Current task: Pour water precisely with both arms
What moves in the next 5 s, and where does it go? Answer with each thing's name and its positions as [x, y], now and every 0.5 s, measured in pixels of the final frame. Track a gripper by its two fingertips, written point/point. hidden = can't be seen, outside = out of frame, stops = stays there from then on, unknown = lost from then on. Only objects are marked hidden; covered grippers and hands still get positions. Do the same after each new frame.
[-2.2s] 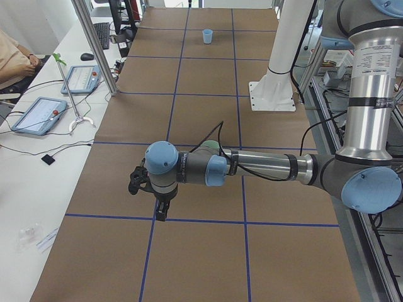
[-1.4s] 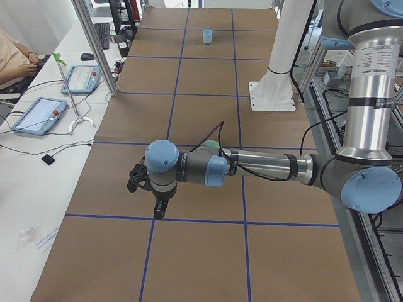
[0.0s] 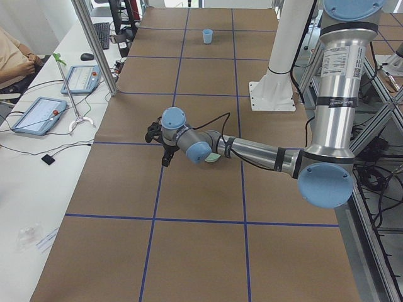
pale green bowl: [210, 152] [210, 152] [210, 150] [210, 143] [209, 137] [206, 126] [195, 104] [188, 91] stops
robot's left gripper: [168, 164]/[175, 148] [187, 162]/[194, 148] [200, 167]/[207, 153] [205, 163]/[208, 158] [209, 156]/[210, 155] [203, 135]/[203, 134] [189, 110]/[189, 110] [184, 94]/[184, 94] [184, 94]/[184, 94] [184, 96]/[184, 95] [180, 93]/[183, 83]

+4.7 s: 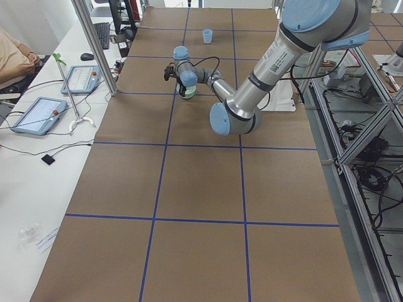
robot's left gripper: [183, 97]/[184, 91] [177, 90]/[181, 79] [159, 110]/[167, 99] [144, 144]/[155, 130] [144, 167]/[155, 150] [144, 170]/[155, 153] stops
robot's right gripper: [189, 9]/[189, 4] [189, 9]/[189, 4] [188, 10]/[190, 5] [192, 12]/[195, 7] [198, 20]/[203, 15] [204, 31]/[210, 24] [209, 34]/[216, 27] [208, 41]/[215, 34] [206, 41]/[214, 36] [205, 40]/[214, 35] [202, 39]/[211, 34]

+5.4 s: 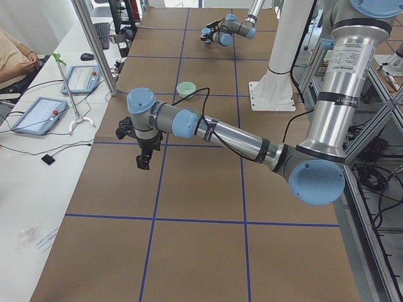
light blue cup: [206, 35] [203, 33] [199, 31] [196, 29] [189, 31] [182, 34] [178, 37] [174, 40] [179, 46] [183, 52] [185, 58]
robot's left gripper: [147, 169]/[157, 152] [147, 169]/[157, 151] [149, 170]/[159, 153] [152, 173]/[161, 155] [155, 179]/[165, 161] [155, 179]/[165, 161] [155, 179]/[165, 161] [156, 179]/[165, 161] [156, 180]/[165, 161] [158, 178]/[167, 160] [160, 177]/[168, 158]
robot's right gripper: [201, 38]/[210, 33] [201, 37]/[209, 33] [198, 33]/[205, 30] [192, 32]/[199, 28] [184, 34]/[190, 29] [177, 41]/[181, 35] [172, 45]/[173, 37] [172, 49]/[169, 42] [181, 55]/[175, 50] [186, 61]/[178, 57] [190, 68]/[182, 64]

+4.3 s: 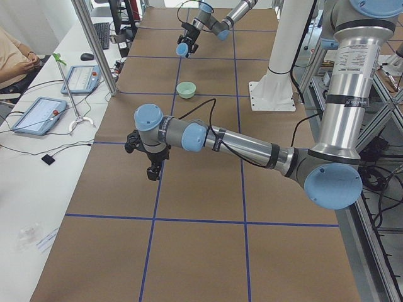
light blue cup: [183, 50] [185, 56] [187, 62] [189, 68] [189, 70] [189, 71] [189, 71] [189, 72] [188, 71] [185, 69] [181, 64]
robot's right gripper: [185, 59]/[177, 54] [189, 65]/[181, 61] [192, 71]/[183, 68] [193, 76]/[185, 72] [193, 78]/[185, 74] [194, 79]/[185, 75] [194, 79]/[186, 75] [195, 80]/[186, 75] [193, 80]/[185, 75] [188, 79]/[181, 73] [181, 72]/[176, 66]

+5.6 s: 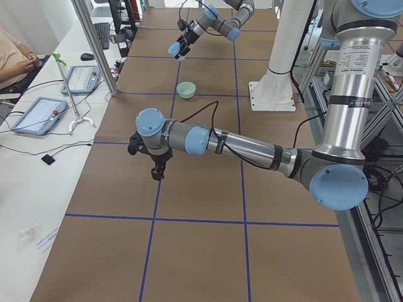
light blue cup: [176, 51] [180, 45] [183, 39] [186, 34] [191, 35] [193, 37] [193, 39] stops
robot's right gripper: [173, 58]/[172, 52] [170, 51]/[172, 46] [174, 44]/[177, 39] [181, 38]/[185, 34] [187, 41]/[191, 35] [188, 42]/[192, 37] [188, 43]/[193, 36] [189, 44]/[193, 37] [192, 46]/[196, 40] [196, 45]/[200, 39] [200, 43]/[203, 37]

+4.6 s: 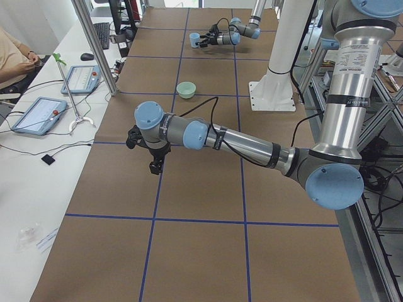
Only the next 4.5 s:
robot's left gripper: [160, 171]/[168, 152] [160, 171]/[168, 152] [160, 171]/[168, 152] [154, 160]/[161, 141] [148, 136]/[154, 118] [154, 109]/[159, 94] [170, 92]/[174, 80] [181, 93]/[183, 83] [180, 99]/[179, 89] [184, 100]/[183, 91]
robot's right gripper: [196, 46]/[200, 39] [200, 42]/[204, 36] [202, 41]/[205, 35] [201, 40]/[204, 33] [197, 34]/[199, 27] [190, 16]/[190, 10] [183, 1]/outside [187, 1]/outside stops

